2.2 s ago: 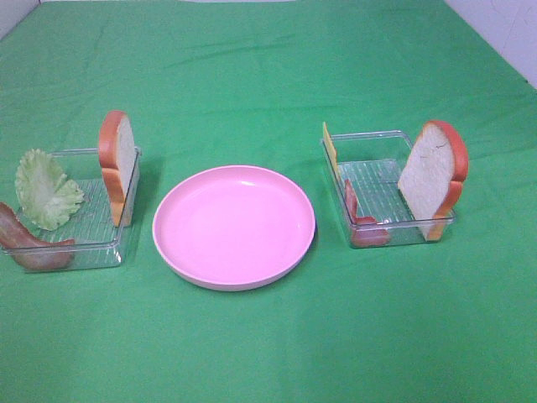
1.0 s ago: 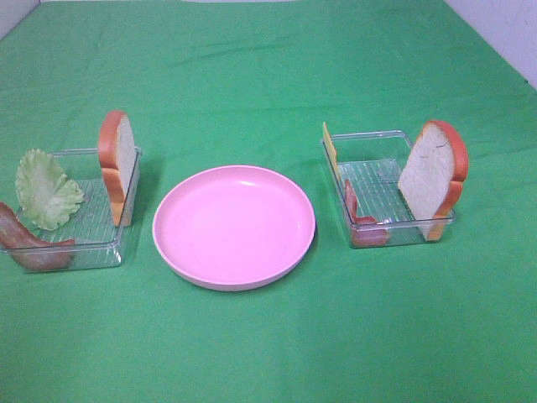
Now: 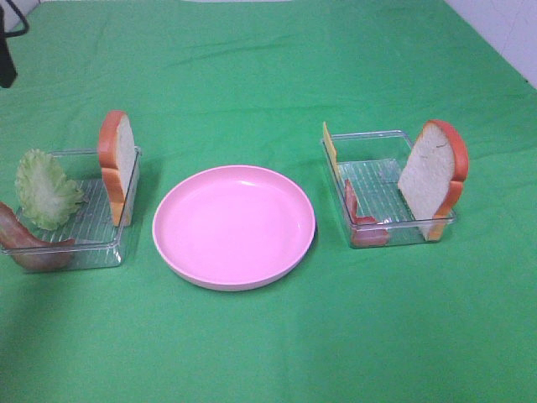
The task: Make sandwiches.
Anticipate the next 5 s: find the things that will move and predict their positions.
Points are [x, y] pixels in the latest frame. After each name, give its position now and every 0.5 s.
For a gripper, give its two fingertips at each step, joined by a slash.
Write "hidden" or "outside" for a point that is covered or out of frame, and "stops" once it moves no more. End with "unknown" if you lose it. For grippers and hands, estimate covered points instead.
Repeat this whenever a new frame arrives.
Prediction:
white bread slice: [117, 167] [117, 167] [117, 167] [117, 166] [111, 154] [105, 142] [104, 115] [161, 140] [223, 187] [257, 199] [254, 205]
left gripper: [0, 84]/[8, 86] [37, 112]/[116, 116] [60, 136]/[138, 141] [80, 156]/[152, 163] [82, 142]/[136, 149] [85, 128]/[119, 135] [87, 99]/[109, 105] [140, 126]/[163, 129] [201, 176]/[224, 176] [236, 190]/[260, 190] [228, 196]/[270, 192]

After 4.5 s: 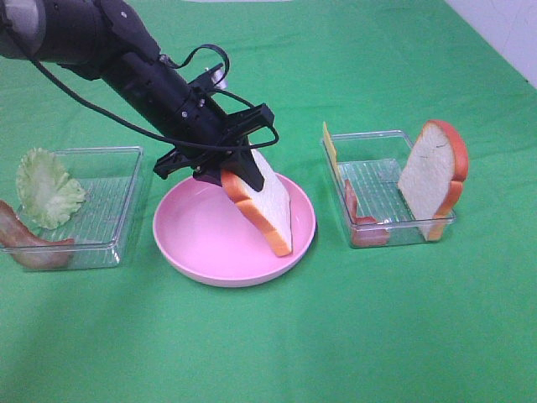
white bread slice: [257, 199] [254, 204] [252, 210] [236, 222] stops
green lettuce leaf: [48, 190] [48, 190] [48, 190] [48, 190] [48, 190] [48, 190] [48, 190] [48, 190] [49, 190] [51, 190] [52, 165]
left gripper: [237, 190]/[259, 190] [228, 196]/[270, 192] [220, 201]/[280, 195] [171, 189]/[233, 187] [96, 150]/[164, 163] [0, 118]/[67, 126] [0, 144]/[48, 149] [0, 170]/[64, 173] [9, 177]/[63, 179] [25, 174]/[49, 178] [35, 148]/[43, 152]

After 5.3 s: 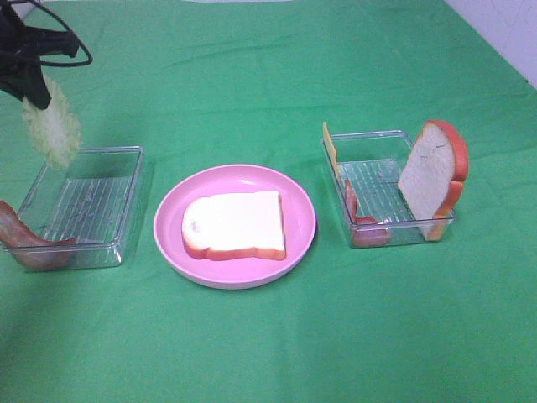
green lettuce leaf: [52, 123] [165, 102] [240, 157] [281, 192] [273, 207] [256, 214] [252, 216] [249, 218] stops
left gripper: [35, 106]/[44, 109] [149, 85]/[158, 86] [229, 140]/[238, 142] [271, 177]/[281, 178] [261, 191]/[269, 194] [233, 199]/[241, 202] [177, 175]/[212, 183] [119, 150]/[183, 163] [19, 133]/[110, 143] [0, 191]/[8, 197] [0, 217]/[22, 221]

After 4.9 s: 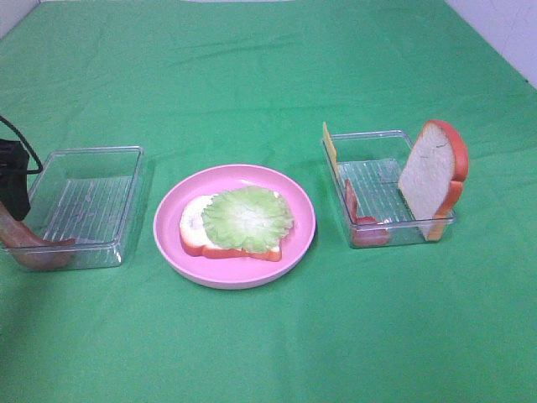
bacon strip: [30, 243] [30, 243] [30, 243] [30, 243] [27, 222] [21, 184] [85, 105] [217, 106] [290, 172] [294, 201] [270, 211]
left gripper: [0, 217]/[20, 220] [0, 223]/[37, 225] [0, 226]/[30, 228] [1, 228]/[17, 230] [2, 208]/[9, 211] [1, 171]/[7, 173] [61, 89]/[68, 91] [195, 89]/[203, 91] [277, 157]/[285, 158] [283, 187]/[291, 189] [244, 192]/[250, 195]

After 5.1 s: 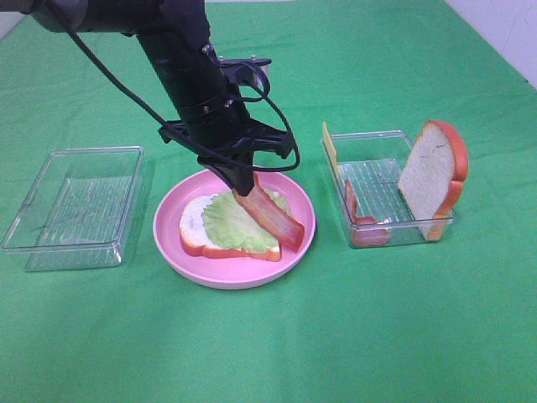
bacon strip: [267, 212] [254, 210] [247, 216] stops
left gripper: [238, 193]/[245, 196] [222, 190]/[230, 193] [202, 186]/[247, 196] [175, 149]/[251, 162] [38, 69]/[107, 77] [0, 42]/[33, 48] outside outside outside outside outside

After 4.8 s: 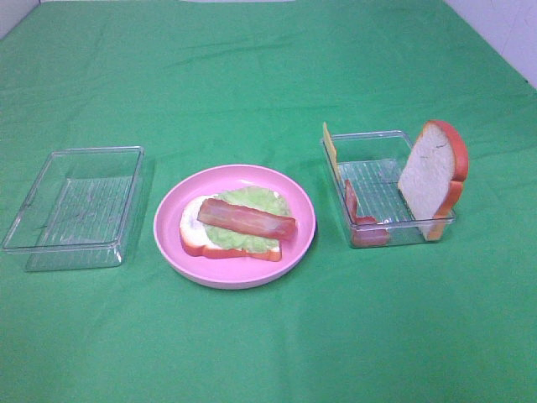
right gripper: outside outside outside outside outside [432, 119]/[516, 127] [337, 147]/[425, 154] [303, 182]/[383, 185] [300, 207]/[376, 208] [311, 211]/[369, 210] [315, 211]/[368, 210]

